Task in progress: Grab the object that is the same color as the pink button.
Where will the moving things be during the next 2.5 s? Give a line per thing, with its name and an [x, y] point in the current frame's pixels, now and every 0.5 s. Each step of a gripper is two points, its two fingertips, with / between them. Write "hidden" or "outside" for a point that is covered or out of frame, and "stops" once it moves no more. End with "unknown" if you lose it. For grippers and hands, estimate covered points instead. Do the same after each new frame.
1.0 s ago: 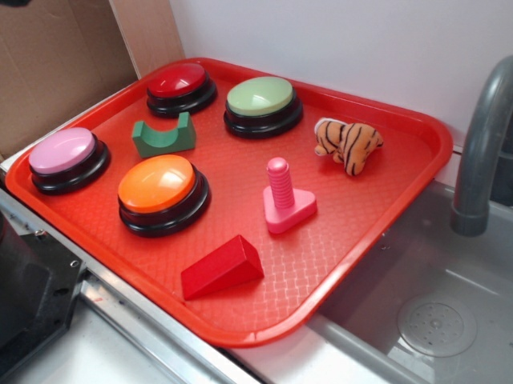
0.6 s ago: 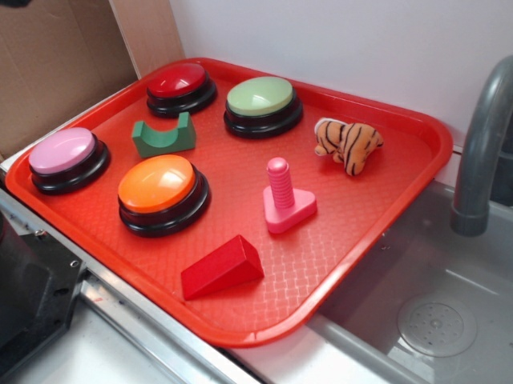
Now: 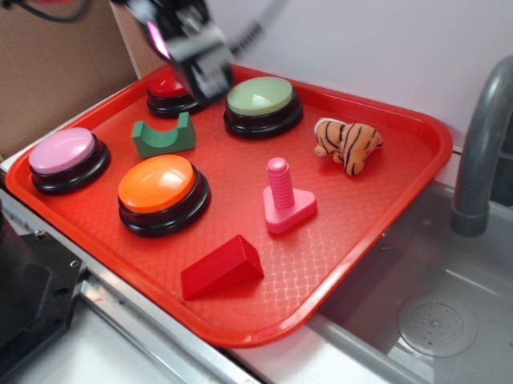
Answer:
pink toy bolt: [288, 199] [288, 199] [288, 199] [255, 161] [223, 123] [190, 85]
robot's right gripper: [177, 62]/[205, 91] [249, 145]/[279, 189] [256, 156]/[285, 200] [283, 195]/[306, 231] [270, 191]/[286, 215] [201, 90]/[225, 108]

